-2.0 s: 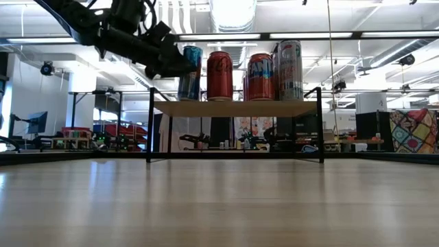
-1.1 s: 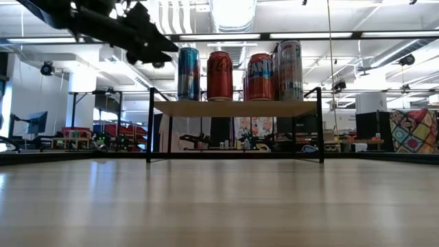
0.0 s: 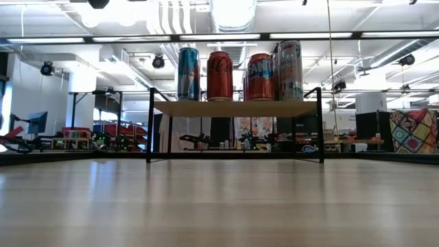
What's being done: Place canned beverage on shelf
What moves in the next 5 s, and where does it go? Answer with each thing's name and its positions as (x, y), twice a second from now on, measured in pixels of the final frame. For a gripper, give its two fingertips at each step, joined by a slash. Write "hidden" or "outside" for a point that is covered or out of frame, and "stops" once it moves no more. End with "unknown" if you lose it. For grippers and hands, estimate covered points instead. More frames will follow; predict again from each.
robot's left gripper: outside outside outside (115, 35)/(115, 35) (107, 11)/(107, 11) (95, 20)/(95, 20) (93, 28)/(93, 28) (97, 35)/(97, 35) (100, 44)/(100, 44) (102, 55)/(102, 55) (104, 57)/(104, 57)
robot's right gripper: outside outside outside (306, 7)/(305, 7) outside (335, 12)/(335, 13) (348, 23)/(347, 23) (353, 34)/(353, 35) (354, 46)/(354, 46) (354, 52)/(354, 53) (357, 23)/(357, 23)

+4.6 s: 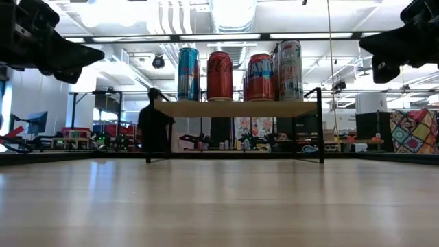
robot's left gripper: (102, 55)/(102, 55) (107, 61)/(107, 61) (102, 55)/(102, 55) (97, 59)/(97, 59) (95, 52)/(95, 52) (93, 62)/(93, 62) (93, 67)/(93, 67) stops
robot's right gripper: (356, 50)/(356, 50) (354, 29)/(354, 29) (350, 44)/(350, 44) (349, 42)/(349, 42) (345, 50)/(345, 50) stops

